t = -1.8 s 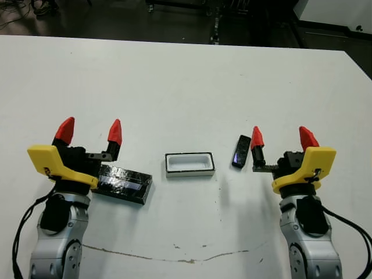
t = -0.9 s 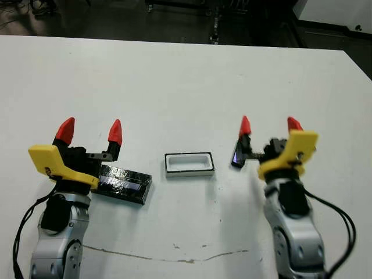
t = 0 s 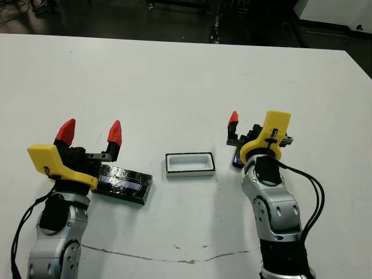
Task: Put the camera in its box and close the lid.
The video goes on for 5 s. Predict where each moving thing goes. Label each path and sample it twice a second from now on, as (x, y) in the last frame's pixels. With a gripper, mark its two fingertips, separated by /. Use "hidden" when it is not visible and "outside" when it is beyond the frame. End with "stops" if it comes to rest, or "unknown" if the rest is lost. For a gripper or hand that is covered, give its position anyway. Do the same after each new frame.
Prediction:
small black camera: (241, 152) (241, 152) (241, 152) (241, 152) (241, 152) (241, 152) (241, 152) (242, 152) (243, 152) (247, 139) (254, 117)
left gripper: (73, 119)/(118, 120) (73, 119)/(118, 121) (75, 121)/(119, 123) (77, 122)/(120, 124) stops
right gripper: (235, 111)/(277, 117) (230, 116)/(273, 121) (225, 128)/(268, 134) (226, 135)/(269, 140) (223, 143)/(266, 150) (221, 148)/(265, 156) (222, 149)/(265, 157) (229, 151)/(259, 157) (236, 153)/(253, 156) (241, 142)/(257, 142) (247, 122)/(264, 118)

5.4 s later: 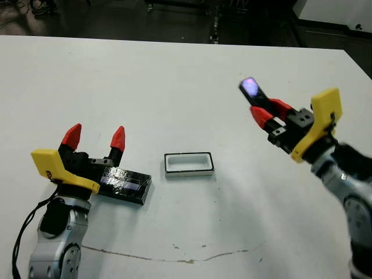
small black camera: (259, 99) (239, 111) (218, 122) (197, 134) (195, 142) (192, 150) (191, 154) (190, 157) (188, 159) stops
right gripper: (251, 107)/(270, 99) (234, 119)/(247, 107) (217, 130)/(224, 116) (200, 142)/(201, 124) (198, 149)/(198, 133) (196, 157)/(195, 141) (196, 161)/(194, 145) (194, 164)/(193, 148) (193, 166)/(191, 150) (191, 168)/(189, 153) (189, 170)/(186, 151)

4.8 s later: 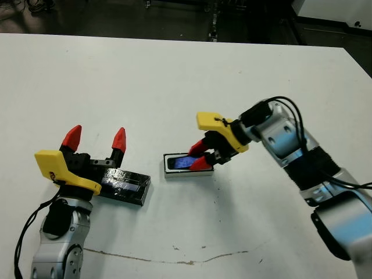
right gripper: (189, 169)/(188, 155) (188, 173)/(183, 145) (191, 155)/(193, 120) (202, 121)/(219, 92) (216, 133)/(230, 124) (213, 137)/(219, 133) (209, 143)/(211, 141) (203, 150)/(206, 147) (200, 155)/(202, 153) (201, 156)/(203, 153) (235, 122)/(239, 120)

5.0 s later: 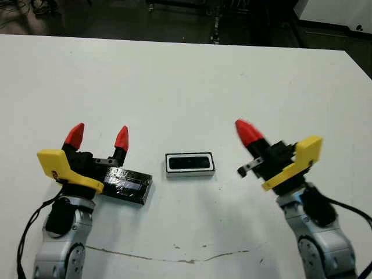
left gripper: (83, 123)/(126, 126) (83, 88)/(125, 115) (112, 101)/(115, 141) (134, 117)/(119, 161) (142, 135)/(123, 178) (139, 150)/(117, 192) (132, 156)/(110, 198) (129, 158)/(110, 198) (130, 159)/(113, 197) (133, 161)/(117, 199) (133, 162)/(118, 198)
right gripper: (235, 122)/(239, 120) (259, 118)/(262, 116) (259, 122)/(263, 119) (260, 124)/(263, 122) (260, 125)/(264, 123) (260, 126)/(263, 124) stops

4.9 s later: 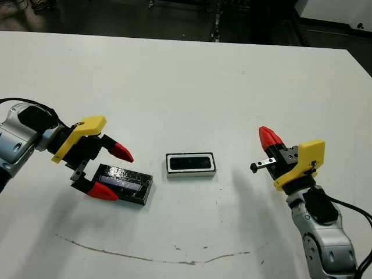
glossy black box lid: (121, 184) (121, 184) (121, 183) (122, 181) (124, 178) (125, 163) (139, 134) (153, 142) (157, 153) (162, 158) (168, 159)
left gripper: (133, 162)/(119, 198) (132, 162)/(118, 198) (130, 161)/(120, 197) (127, 161)/(121, 195) (124, 164)/(120, 192) (123, 151)/(124, 177) (132, 126)/(141, 149) (146, 132)/(154, 156) (149, 144)/(157, 167) (155, 149)/(163, 172) (161, 149)/(168, 173)

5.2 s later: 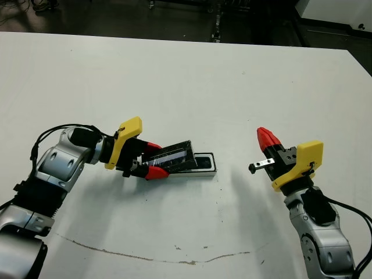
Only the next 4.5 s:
glossy black box lid: (169, 160) (171, 160) (176, 160) (181, 161) (188, 161) (194, 161) (198, 162) (200, 163) (198, 164) (192, 163)
left gripper: (163, 149)/(169, 174) (164, 149)/(171, 174) (169, 149)/(176, 173) (176, 149)/(183, 174) (183, 150)/(191, 175) (190, 150)/(199, 176) (195, 150)/(203, 176) (199, 151)/(205, 178) (199, 146)/(205, 178) (192, 146)/(199, 177)

